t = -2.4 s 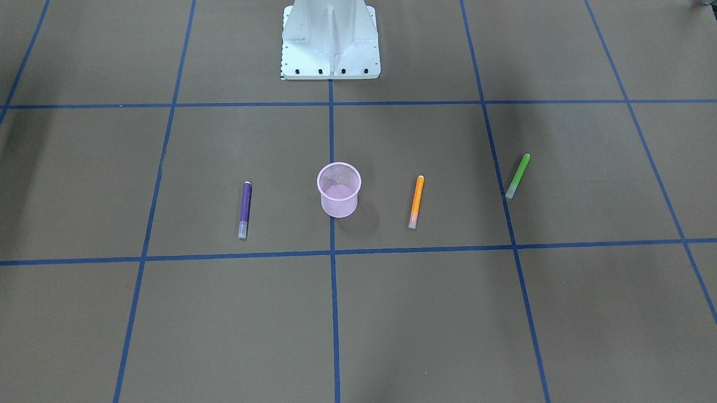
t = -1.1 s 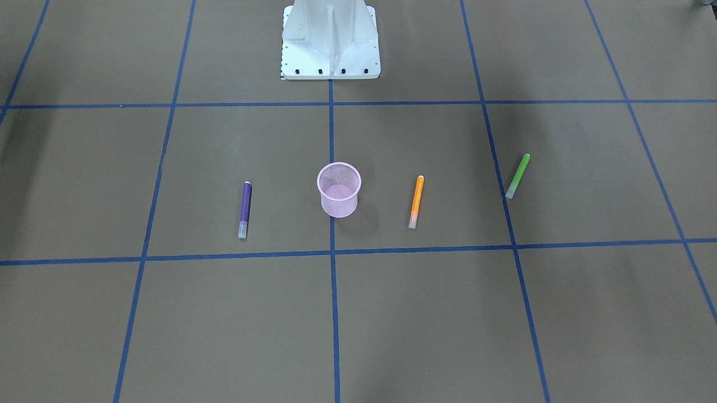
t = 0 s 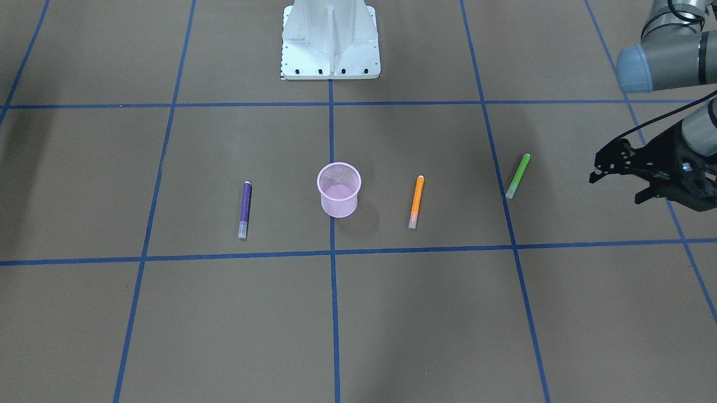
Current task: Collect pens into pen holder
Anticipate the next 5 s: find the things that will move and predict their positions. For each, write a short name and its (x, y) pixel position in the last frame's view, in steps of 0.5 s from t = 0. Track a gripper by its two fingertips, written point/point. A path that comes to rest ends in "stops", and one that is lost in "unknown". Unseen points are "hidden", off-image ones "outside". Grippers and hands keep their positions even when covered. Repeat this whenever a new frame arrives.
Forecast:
robot's left gripper: (634, 200)/(592, 180) (592, 212)/(552, 189) (562, 201)/(525, 181) (540, 191)/(505, 174) (533, 191)/(500, 176) (532, 193)/(501, 178) (532, 193)/(502, 179) (532, 194)/(502, 181) (531, 195)/(503, 182) (525, 192)/(499, 181) (520, 191)/(501, 182)

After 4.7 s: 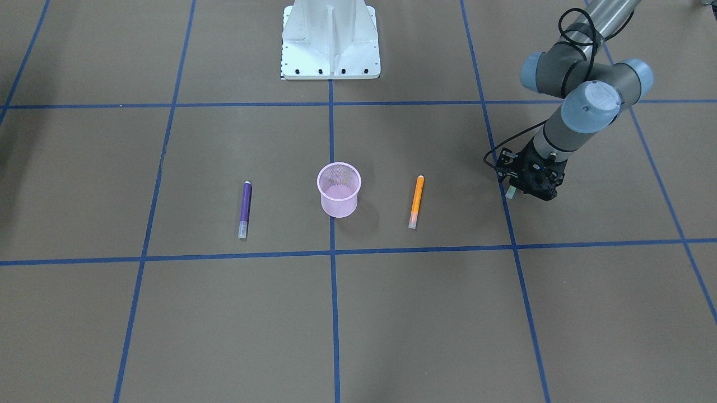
robot's left gripper: (523, 192)/(500, 181) (520, 191)/(501, 183) (519, 191)/(501, 183) (519, 191)/(501, 183) (518, 191)/(503, 183) (515, 190)/(502, 184) (514, 189)/(504, 184) (511, 188)/(505, 185) (511, 185)/(505, 182) (514, 187)/(507, 185) (506, 191)/(498, 189)

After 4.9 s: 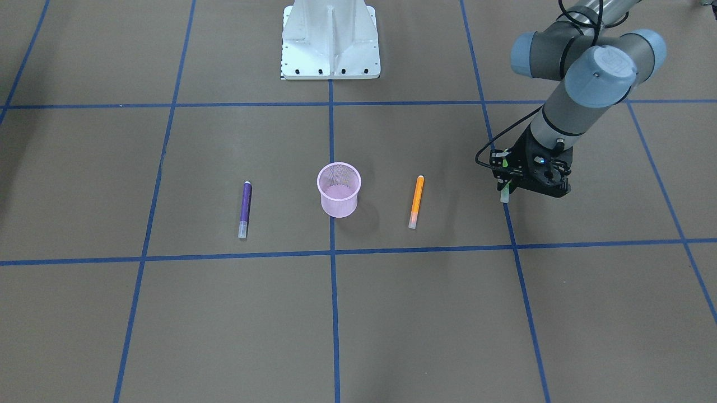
green pen: (505, 179) (497, 182) (488, 185) (479, 188) (477, 189) (476, 190) (474, 191) (470, 194) (463, 197) (457, 200) (450, 203)
robot's left gripper: (507, 191)/(499, 189) (492, 194)/(484, 192) (484, 198)/(476, 196) (482, 201)/(473, 199) (480, 203)/(471, 201) (479, 203)/(471, 201) (477, 204)/(469, 201) (473, 207)/(465, 205) (458, 215)/(450, 213) (454, 218)/(446, 216) (453, 218)/(445, 216)

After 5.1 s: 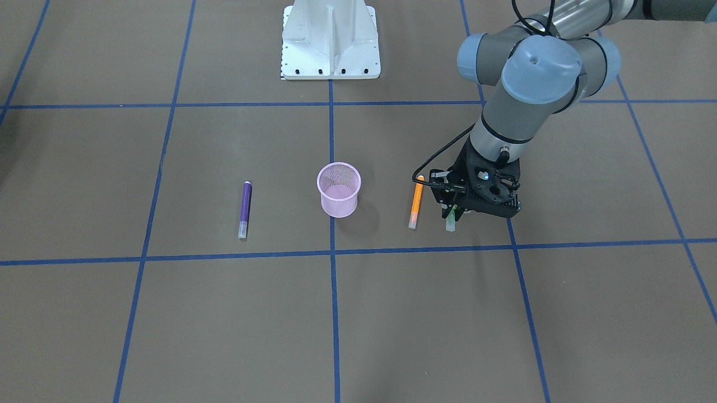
green pen: (449, 204) (447, 204) (413, 202) (377, 200) (358, 197) (339, 195) (349, 195) (356, 194) (345, 188) stops
robot's left gripper: (453, 218)/(445, 216) (452, 218)/(443, 216) (426, 219)/(416, 217) (378, 214)/(369, 213) (345, 216)/(336, 214) (341, 211)/(332, 209) (359, 206)/(351, 204) (362, 205)/(354, 203) (372, 198)/(335, 188) (392, 194)/(349, 185) (419, 205)/(377, 199)

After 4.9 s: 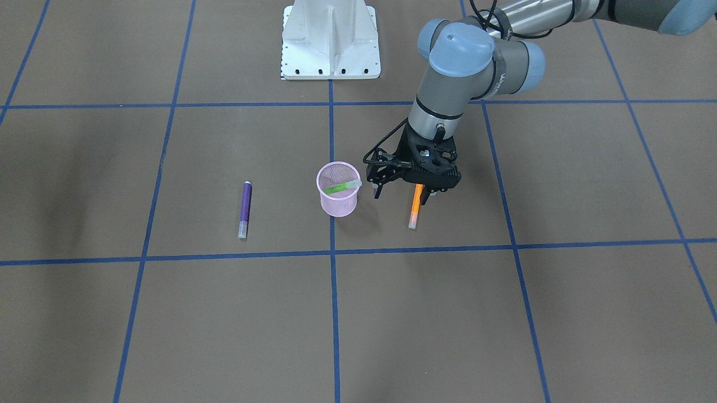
yellow pen: hidden hidden hidden (67, 221) (96, 213) (123, 207) (132, 204) stops
robot's left gripper: (419, 203)/(376, 196) (421, 216)/(382, 211) (426, 223)/(390, 220) (428, 221)/(394, 217) (426, 218)/(395, 213) (424, 217)/(397, 213) (426, 216)/(401, 212) (427, 215)/(405, 211) (425, 214)/(406, 211) stops
robot's right gripper: outside (14, 242)/(5, 242) (54, 237)/(46, 237) (72, 231)/(63, 231) (98, 223)/(89, 223) (129, 216)/(120, 215) (137, 213)/(129, 212) stops

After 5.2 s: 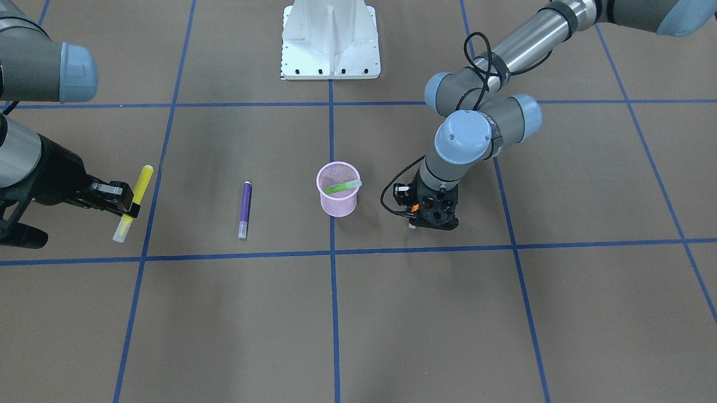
orange pen: (416, 201) (416, 201) (416, 201) (421, 202) (432, 206) (444, 210) (451, 211) (457, 212) (457, 212) (451, 212) (448, 212)
yellow pen: (133, 204) (135, 202) (137, 199) (169, 197) (238, 193) (307, 189) (319, 184) (325, 180) (327, 178) (329, 184) (329, 187)
robot's left gripper: (421, 213)/(406, 210) (417, 212)/(409, 211) (415, 210)/(408, 209) (425, 217)/(418, 216) (441, 224)/(434, 223) (448, 222)/(440, 221) (459, 223)/(451, 222) (461, 224)/(453, 223) (462, 224)/(453, 223) (461, 224)/(453, 223) (441, 221)/(433, 220)
robot's right gripper: (139, 213)/(130, 212) (139, 212)/(130, 212) (139, 211)/(131, 211) (167, 202)/(158, 201) (248, 205)/(239, 205) (314, 193)/(305, 193) (336, 181)/(328, 182) (329, 183)/(321, 184) (333, 180)/(324, 181) (351, 174)/(320, 177) (348, 180)/(301, 185)

